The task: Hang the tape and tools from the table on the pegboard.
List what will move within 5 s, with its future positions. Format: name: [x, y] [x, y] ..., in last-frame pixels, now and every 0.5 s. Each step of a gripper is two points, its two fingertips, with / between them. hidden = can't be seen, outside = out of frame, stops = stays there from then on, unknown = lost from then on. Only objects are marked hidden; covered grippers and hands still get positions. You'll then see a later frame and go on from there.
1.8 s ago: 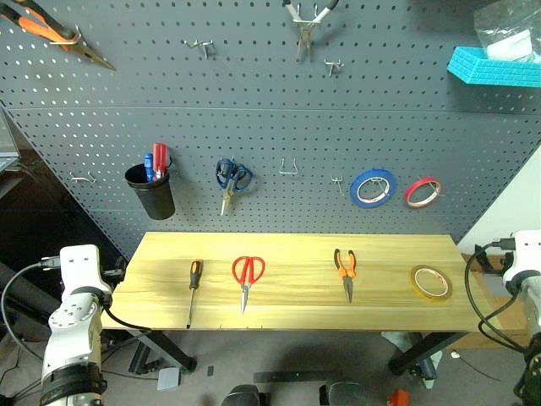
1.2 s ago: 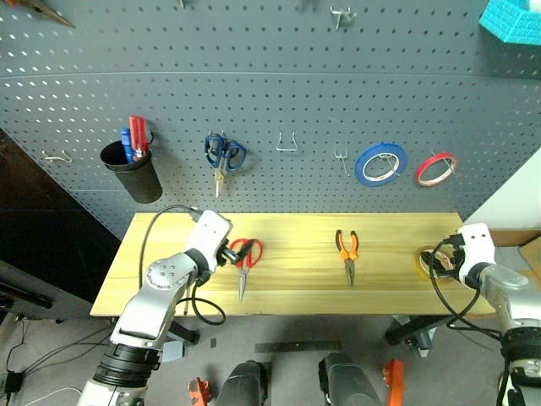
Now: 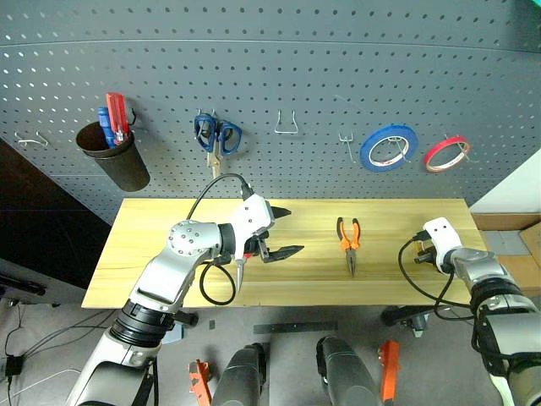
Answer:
yellow tape roll: hidden [418, 216] [366, 161] [346, 172] [352, 176] [335, 153] [331, 148] stops
orange-handled pliers: [349, 242] [346, 240] [348, 241] [349, 241] [348, 242] [341, 239] [339, 238] stops
red scissors: [242, 255] [239, 254] [240, 253] [241, 253] [241, 250] [235, 250] stops
black and orange screwdriver: [183, 270] [181, 270] [182, 268] [183, 268] [183, 266] [176, 266] stops
left gripper: [292, 212]/[304, 247] [276, 196]/[294, 228] [260, 186]/[281, 216] [260, 182]/[281, 211] [239, 196]/[254, 228] [241, 195]/[257, 227] [239, 196]/[254, 228] [237, 196]/[251, 228] stops
right gripper: [420, 254]/[440, 249] [397, 234]/[404, 227] [344, 189]/[351, 180] [329, 193]/[336, 184] [318, 211]/[365, 198] [319, 208]/[371, 201] [321, 226]/[363, 222] [324, 234]/[358, 230] [330, 237]/[360, 232] stops

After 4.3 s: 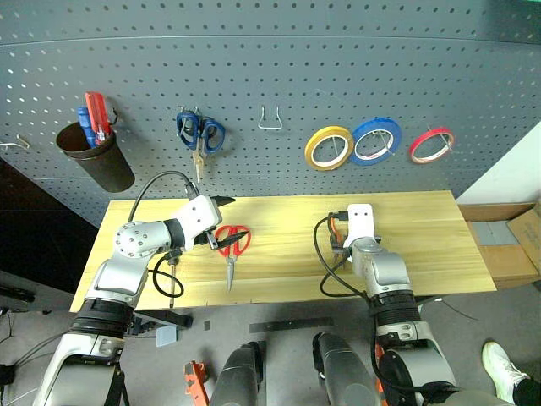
yellow tape roll: [329, 148] [328, 148] [328, 149] [328, 149] [328, 149] [327, 149] [327, 149] [327, 149] [330, 149] [334, 148] [342, 149]
orange-handled pliers: [341, 236] [340, 235] [339, 234] [338, 233] [338, 232] [337, 231] [337, 231] [335, 220] [311, 168] [274, 93] [248, 52]
black and orange screwdriver: [173, 266] [173, 266] [173, 266] [172, 266] [172, 267] [172, 267] [172, 267] [172, 267] [173, 265] [176, 261] [180, 257]
left gripper: [236, 200]/[249, 232] [235, 200]/[249, 232] [235, 200]/[249, 232] [235, 199]/[249, 231] [237, 199]/[251, 231] [239, 201]/[253, 233] [239, 200]/[253, 231] [227, 199]/[245, 227] [202, 192]/[227, 215] [173, 183]/[206, 199] [192, 162]/[223, 181]
right gripper: [333, 240]/[362, 235] [332, 238]/[358, 234] [330, 237]/[355, 234] [330, 236]/[353, 233] [331, 237]/[353, 234] [330, 243]/[353, 239] [330, 237]/[345, 234] [329, 226]/[340, 224] [307, 182]/[318, 180] [273, 120]/[283, 117] [248, 83]/[258, 78]

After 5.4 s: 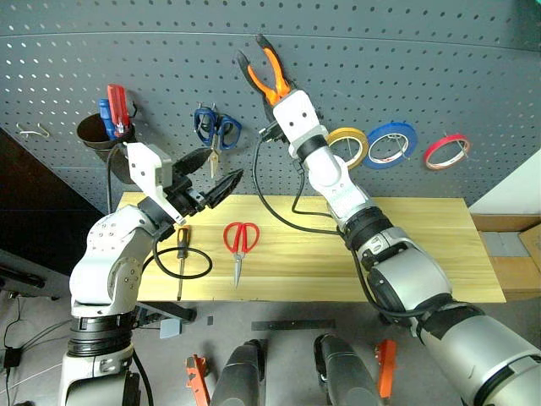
orange-handled pliers: [271, 85] [280, 100] [294, 108] [298, 110] [296, 110] [297, 110] [299, 111] [300, 111] [298, 110] stops
red scissors: [240, 247] [241, 246] [242, 246] [244, 245] [243, 245] [230, 219] [213, 188] [198, 151] [214, 148] [222, 146] [215, 144]
left gripper: [212, 149]/[243, 169] [211, 150]/[243, 169] [215, 195]/[243, 210] [203, 267]/[238, 271] [218, 267]/[242, 266] [214, 243]/[224, 243] [198, 212]/[206, 212] [183, 174]/[191, 176] [200, 168]/[206, 171] [205, 179]/[218, 183] [176, 234]/[215, 238]
right gripper: [273, 108]/[283, 104] [277, 121]/[290, 117] [278, 156]/[314, 145] [282, 206]/[260, 239] [277, 224]/[257, 260] [282, 211]/[261, 249] [288, 194]/[266, 236] [292, 178]/[271, 221] [293, 170]/[270, 212] [294, 160]/[268, 202] [287, 198]/[263, 229]

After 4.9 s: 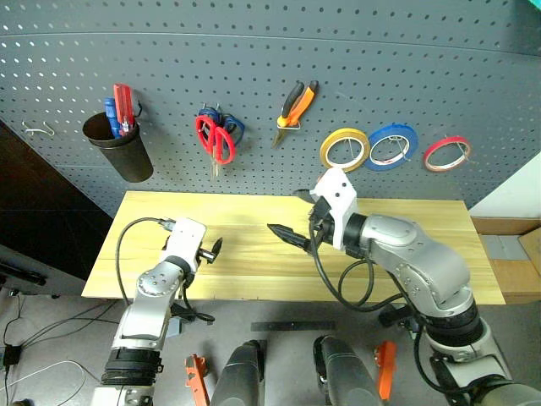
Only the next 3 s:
yellow tape roll: [345, 150] [342, 149] [336, 147] [334, 145] [340, 147] stops
orange-handled pliers: [295, 110] [292, 109] [283, 107] [281, 106] [289, 107] stops
red scissors: [216, 145] [212, 143] [204, 143] [200, 141] [209, 140] stops
black and orange screwdriver: hidden [182, 254] [177, 257] [150, 226] [104, 101] [68, 54] [103, 107]
left gripper: [182, 233]/[222, 238] [152, 239]/[185, 237] [171, 242]/[182, 242] [145, 215]/[157, 214] [92, 87]/[111, 86] [53, 41]/[74, 39] [34, 46]/[90, 47]
right gripper: [293, 193]/[267, 224] [264, 220]/[244, 248] [245, 213]/[229, 239] [249, 198]/[227, 224] [232, 156]/[208, 204] [228, 135]/[204, 185] [232, 130]/[208, 179]

